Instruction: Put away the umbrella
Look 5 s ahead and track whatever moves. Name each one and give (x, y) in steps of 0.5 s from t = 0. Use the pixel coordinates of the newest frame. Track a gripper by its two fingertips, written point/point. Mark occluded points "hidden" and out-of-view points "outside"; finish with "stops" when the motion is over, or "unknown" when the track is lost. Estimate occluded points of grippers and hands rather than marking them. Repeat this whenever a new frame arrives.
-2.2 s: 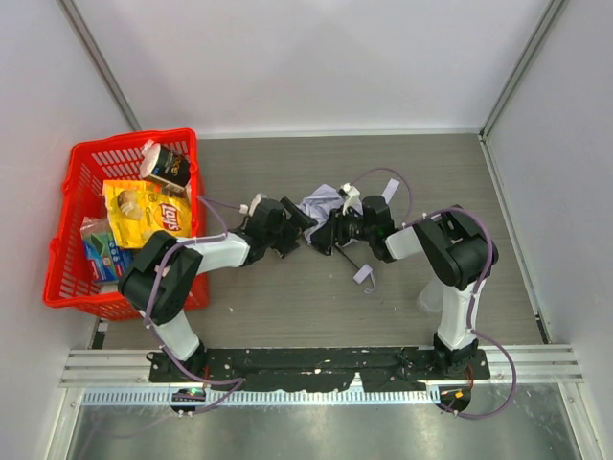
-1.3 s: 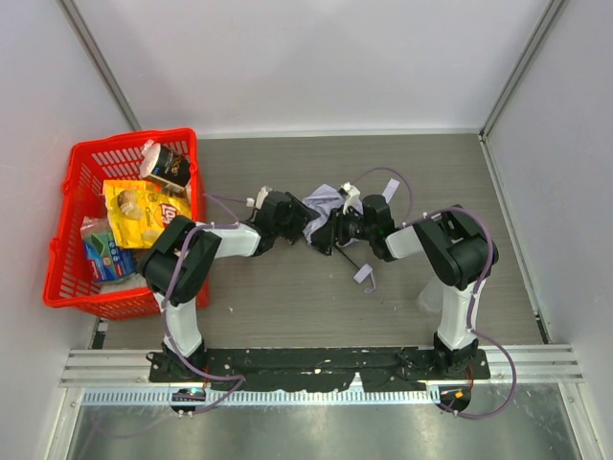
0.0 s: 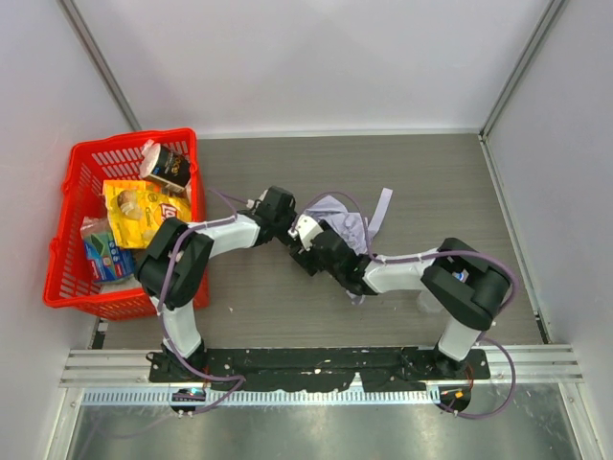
lavender folding umbrella: (340, 233) (339, 233) (338, 234) (331, 230) (331, 228) (331, 228) (336, 232) (336, 236) (334, 242) (332, 247) (329, 252)
robot's left gripper: (306, 240)/(313, 232) (306, 241)/(312, 234) (297, 246)/(312, 230) (286, 238)/(306, 218) (296, 240)/(313, 218) (305, 232)/(319, 213) (310, 227)/(315, 222) (310, 235)/(316, 228) (306, 241)/(312, 235) stops
robot's right gripper: (305, 255)/(323, 237) (312, 247)/(320, 240) (306, 248)/(316, 242) (306, 241)/(315, 237) (311, 236)/(317, 235) (310, 237)/(316, 236) (312, 239)/(319, 237) (312, 245)/(331, 233) (326, 238)/(350, 234) (364, 251)/(383, 257) (354, 249)/(369, 258)

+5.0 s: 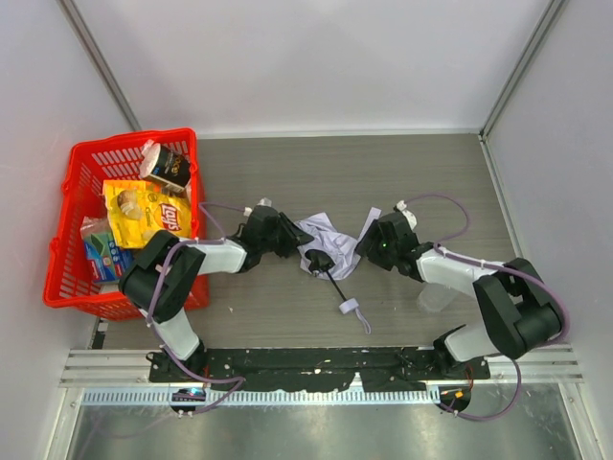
lavender folding umbrella: (329, 252) (329, 249) (327, 245) (326, 247) (325, 250) (324, 251) (324, 251) (325, 251) (323, 248) (320, 246) (319, 245)
robot's left gripper: (306, 245)/(312, 239) (306, 249)/(311, 244) (314, 231)/(317, 227) (304, 245)/(308, 239) (301, 247)/(306, 241) (301, 248)/(306, 241) (301, 248)/(306, 241) (302, 248)/(307, 240) (297, 245)/(305, 236) (287, 250)/(306, 231) (289, 249)/(308, 230)
robot's right gripper: (355, 250)/(370, 258) (358, 240)/(358, 240) (346, 213)/(346, 213) (344, 190)/(344, 190) (357, 201)/(357, 201) (362, 192)/(376, 193) (311, 256)/(329, 237) (306, 259)/(318, 246) (306, 254)/(313, 247) (307, 250)/(315, 245) (307, 248)/(314, 246)

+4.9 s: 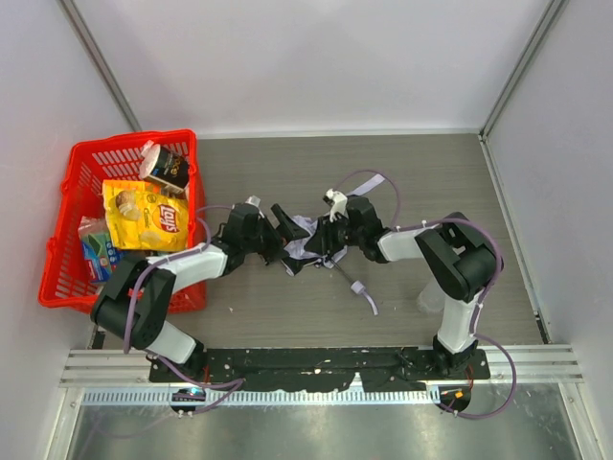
robot's left gripper: (288, 251)/(307, 232) (292, 243)/(311, 224) (296, 240)/(313, 223) (305, 231)/(307, 229) (305, 232)/(308, 229) (305, 233)/(309, 230) (304, 232)/(308, 228) (295, 237)/(314, 221) (299, 237)/(318, 220) (307, 229)/(310, 227) (306, 232)/(311, 227)
robot's right gripper: (307, 249)/(314, 246) (309, 247)/(315, 245) (310, 246)/(314, 245) (311, 246)/(316, 244) (308, 233)/(329, 219) (304, 256)/(321, 237) (314, 241)/(318, 237) (310, 240)/(318, 237) (310, 241)/(315, 240) (309, 240)/(313, 240) (316, 240)/(333, 235)

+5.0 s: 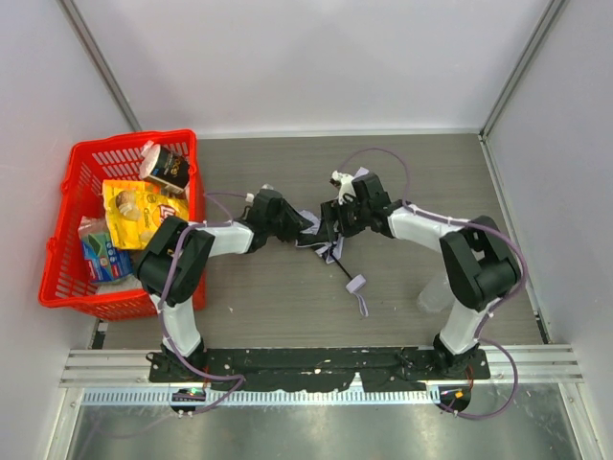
robot's right gripper: (317, 239)/(336, 231) (302, 247)/(321, 229) (314, 235)/(318, 231) (311, 234)/(316, 231) (311, 234)/(315, 233) (312, 235)/(325, 234) (299, 244)/(318, 228) (313, 233)/(316, 231) (308, 235)/(314, 231) (307, 235)/(312, 234) (315, 230)/(332, 229)

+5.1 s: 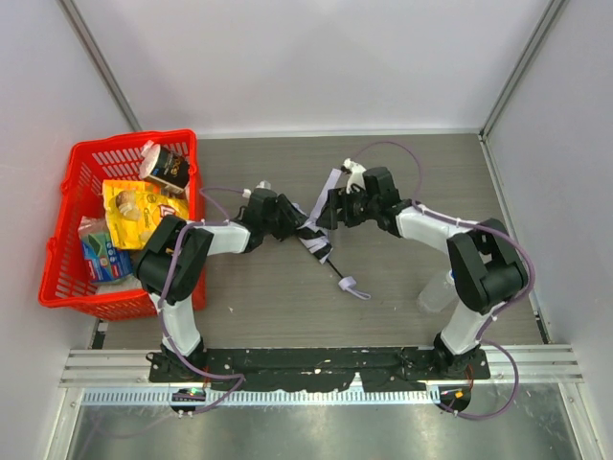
lavender folding umbrella: (313, 233) (313, 234) (313, 234) (317, 232) (336, 228) (350, 201) (358, 185) (393, 165) (383, 204) (344, 240) (335, 240)
robot's left gripper: (299, 231)/(309, 223) (300, 231)/(309, 223) (301, 231)/(309, 223) (281, 229)/(300, 217) (267, 211)/(287, 200) (293, 189)/(306, 183) (330, 201)/(337, 202) (312, 212)/(330, 207) (280, 213)/(303, 208) (277, 231)/(299, 219) (302, 229)/(318, 206)
robot's right gripper: (316, 224)/(334, 220) (295, 245)/(312, 226) (308, 235)/(314, 230) (302, 236)/(312, 230) (326, 233)/(335, 231) (351, 187)/(358, 185) (349, 188)/(354, 186) (383, 142)/(397, 136) (367, 206)/(375, 195) (336, 245)/(342, 234) (324, 249)/(332, 240)

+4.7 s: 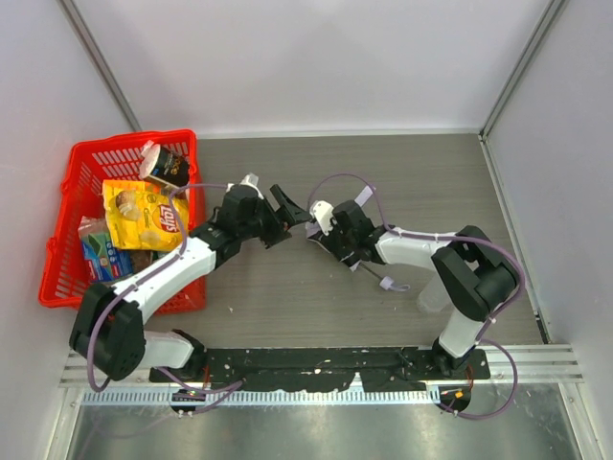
lavender folding umbrella: (338, 240) (332, 241) (331, 241) (331, 241) (331, 241) (331, 243) (331, 245) (335, 245) (335, 240) (325, 232) (319, 231)
robot's left gripper: (289, 233)/(309, 216) (308, 230)/(320, 206) (284, 227)/(300, 207) (294, 247)/(311, 224) (310, 242)/(323, 224) (313, 238)/(316, 232) (314, 241)/(319, 234) (314, 241)/(318, 234) (309, 239)/(314, 231) (293, 237)/(311, 215) (287, 239)/(306, 218)
robot's right gripper: (329, 250)/(336, 240) (323, 249)/(330, 241) (321, 251)/(328, 243) (320, 251)/(328, 243) (319, 251)/(326, 243) (319, 251)/(326, 243) (325, 236)/(345, 222) (315, 257)/(332, 237) (320, 246)/(326, 239) (309, 240)/(317, 235) (306, 241)/(311, 238)

